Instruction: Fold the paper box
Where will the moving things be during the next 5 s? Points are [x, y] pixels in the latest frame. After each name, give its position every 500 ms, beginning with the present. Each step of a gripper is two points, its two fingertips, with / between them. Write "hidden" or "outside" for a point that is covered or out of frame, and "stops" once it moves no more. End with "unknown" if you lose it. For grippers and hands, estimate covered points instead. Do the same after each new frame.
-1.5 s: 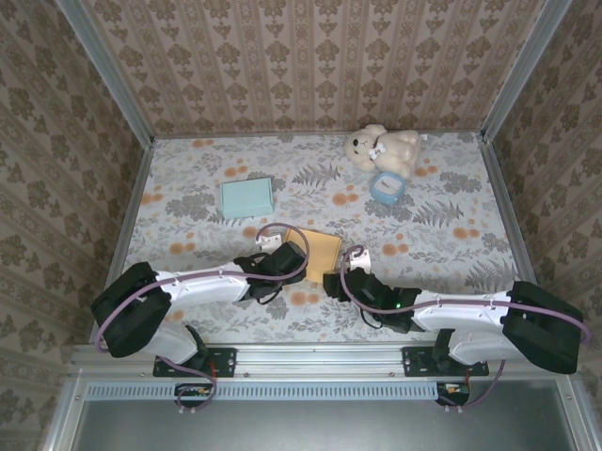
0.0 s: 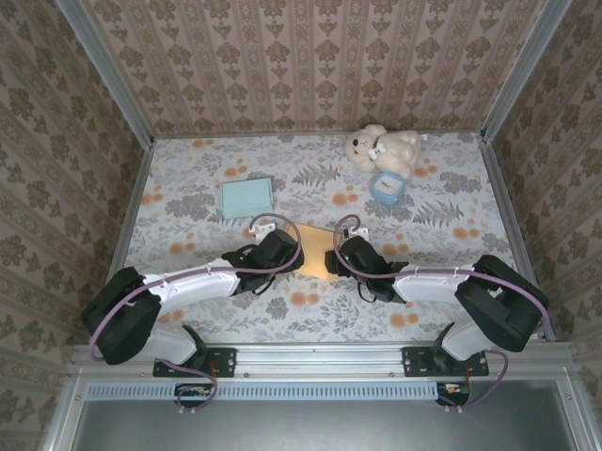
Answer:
orange paper box: [312, 252] [313, 249] [314, 246] [315, 244] [314, 240] stops
robot's left gripper: [268, 257]/[294, 251] [268, 257]/[294, 249] [276, 251]/[298, 243] [269, 247]/[295, 241] [272, 238]/[301, 231] [276, 238]/[303, 230] [280, 239]/[303, 232] stops
robot's right gripper: [331, 254]/[351, 253] [331, 254]/[350, 252] [332, 252]/[351, 252] [334, 250]/[352, 249] [331, 244]/[349, 243] [331, 244]/[349, 242] [331, 244]/[349, 242] [332, 244]/[349, 242] [335, 253]/[352, 250] [326, 266]/[342, 263] [319, 265]/[333, 263]

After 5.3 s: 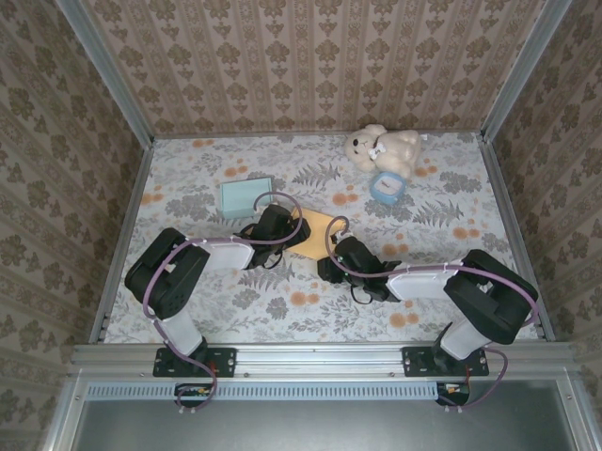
robot's left gripper: [283, 237]/[303, 229] [283, 237]/[303, 229] [283, 237]/[303, 229] [283, 237]/[303, 229] [283, 237]/[303, 228] [283, 237]/[303, 228] [283, 237]/[303, 228] [282, 236]/[302, 228] [283, 237]/[303, 228] [285, 235]/[305, 227] [294, 250]/[317, 244]
robot's right gripper: [320, 265]/[331, 263] [315, 266]/[326, 264] [319, 265]/[331, 262] [321, 263]/[333, 260] [319, 262]/[333, 258] [321, 258]/[334, 256] [323, 258]/[333, 256] [326, 255]/[335, 252] [332, 251]/[343, 247] [332, 241]/[343, 237] [337, 231]/[349, 229]

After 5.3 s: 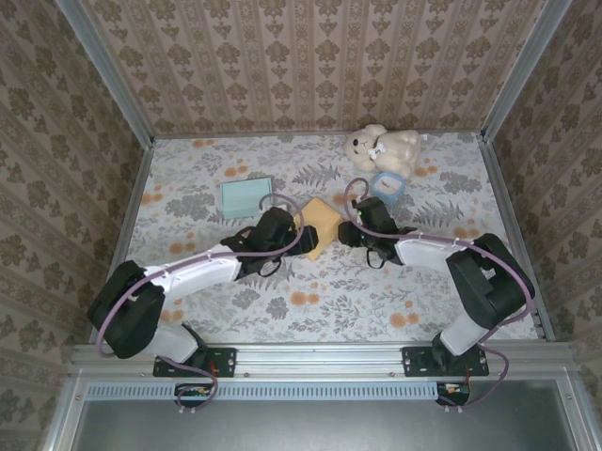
orange paper box: [313, 228] [312, 228] [314, 230] [315, 232] [318, 234] [318, 237] [319, 240] [319, 240] [321, 240] [324, 240] [326, 240]
robot's left gripper: [286, 240]/[311, 236] [287, 205]/[310, 205] [301, 210]/[321, 211] [311, 214]/[330, 217] [310, 216]/[329, 217] [303, 224]/[324, 223] [288, 243]/[310, 242] [297, 248]/[319, 249] [301, 244]/[323, 244] [298, 241]/[322, 240] [283, 246]/[308, 244]
robot's right gripper: [342, 230]/[353, 230] [348, 235]/[349, 235] [345, 227]/[345, 227] [344, 226]/[344, 226] [345, 225]/[345, 225] [347, 230]/[347, 230] [349, 264]/[349, 264] [333, 272]/[333, 272] [328, 269]/[328, 269] [329, 270]/[329, 270] [345, 247]/[365, 244]

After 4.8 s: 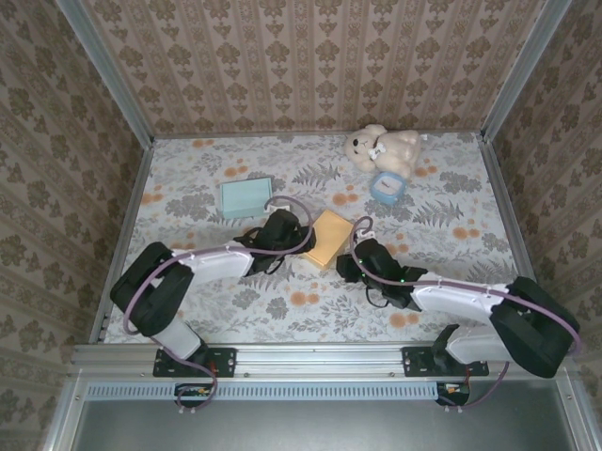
orange paper box: [325, 240] [326, 240] [325, 239] [325, 231] [326, 219] [328, 208] [329, 202] stops
robot's left gripper: [285, 237]/[309, 234] [288, 259]/[312, 257] [294, 260]/[317, 254] [301, 246]/[323, 239] [298, 216]/[321, 208] [303, 186]/[325, 179] [295, 193]/[317, 186] [273, 186]/[300, 179] [222, 188]/[258, 186] [164, 235]/[199, 228] [170, 224]/[203, 218]
robot's right gripper: [340, 259]/[346, 259] [345, 222]/[367, 219] [336, 223]/[355, 219] [335, 222]/[349, 219] [338, 209]/[353, 209] [340, 206]/[355, 207] [343, 199]/[359, 201] [358, 187]/[376, 189] [402, 185]/[437, 192] [425, 225]/[461, 233] [433, 217]/[466, 230]

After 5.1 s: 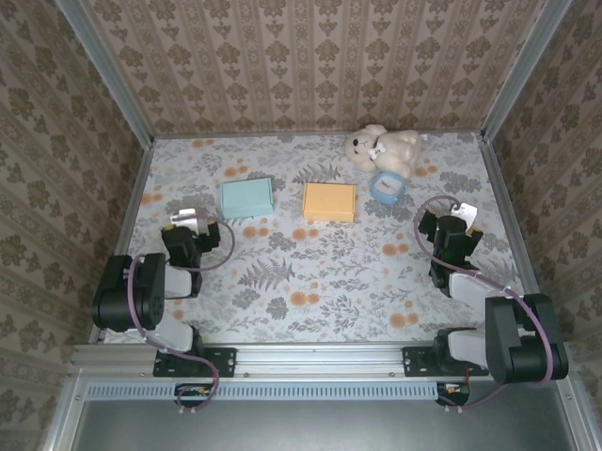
robot's left gripper: [175, 226]/[208, 222] [178, 214]/[210, 211] [177, 215]/[209, 212] [177, 215]/[209, 212] [178, 214]/[210, 212] [179, 214]/[212, 212] [183, 212]/[215, 212] stops
robot's right gripper: [435, 214]/[467, 227] [422, 212]/[455, 220] [404, 202]/[437, 203] [402, 207]/[434, 207] stops

